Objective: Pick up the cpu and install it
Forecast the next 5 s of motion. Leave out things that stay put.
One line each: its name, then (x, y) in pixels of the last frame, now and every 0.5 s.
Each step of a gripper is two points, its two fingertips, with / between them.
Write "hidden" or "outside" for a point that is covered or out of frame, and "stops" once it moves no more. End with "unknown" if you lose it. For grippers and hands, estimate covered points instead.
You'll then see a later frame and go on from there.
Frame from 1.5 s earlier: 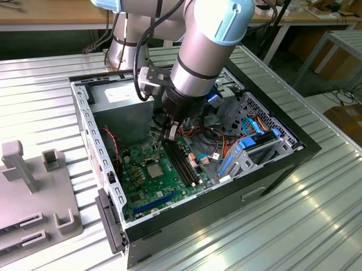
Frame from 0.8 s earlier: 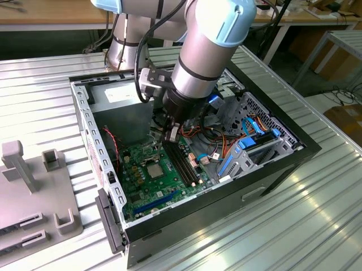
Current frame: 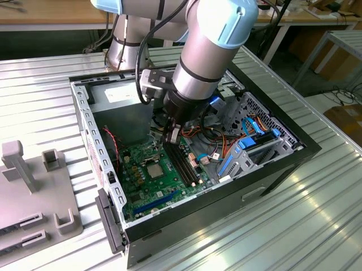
metal CPU socket load plate: (149, 151) (149, 152) (149, 152) (149, 152) (149, 153) (149, 153) (150, 157) (153, 165) (154, 170) stops

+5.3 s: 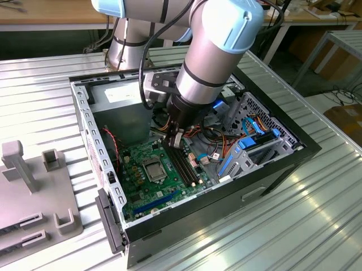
gripper: (167, 147)/(167, 147) (171, 146)/(171, 146) (173, 144)/(173, 144) (170, 139)/(170, 139) (168, 136)/(168, 136) (166, 135)/(166, 135) (164, 135)/(164, 135) (161, 135)/(161, 136) (160, 138)/(160, 138) stops

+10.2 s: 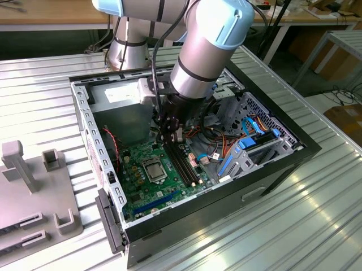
thin metal socket lever: (162, 149) (162, 149) (162, 150) (163, 150) (163, 151) (163, 152) (164, 154) stops
gripper: (161, 141)/(161, 142) (161, 142)/(161, 143) (163, 143)/(163, 143) (162, 144)/(162, 144) (163, 145)/(163, 145) (165, 149)/(165, 149) (166, 151)/(166, 151) (167, 153)/(167, 153) stops

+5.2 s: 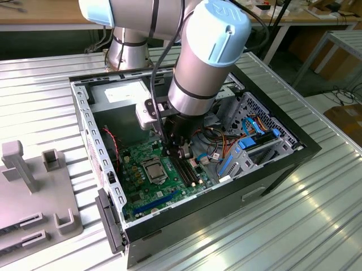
thin metal socket lever: (165, 156) (165, 159) (165, 159) (166, 160) (166, 161) (166, 162) (166, 162) (167, 163) stops
gripper: (166, 155)/(167, 155) (166, 158)/(166, 158) (168, 161)/(168, 161) (169, 163)/(169, 163) (170, 165)/(170, 165) (170, 165)/(170, 166) (170, 166)/(170, 167) (171, 167)/(171, 167) (171, 168)/(171, 168) (171, 169)/(171, 169) (171, 171)/(171, 171)

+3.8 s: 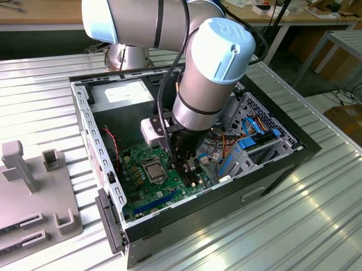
gripper: (171, 168)/(171, 168) (171, 168)/(171, 168) (171, 170)/(171, 170) (171, 172)/(171, 172) (171, 173)/(171, 174) (172, 175)/(172, 175) stops

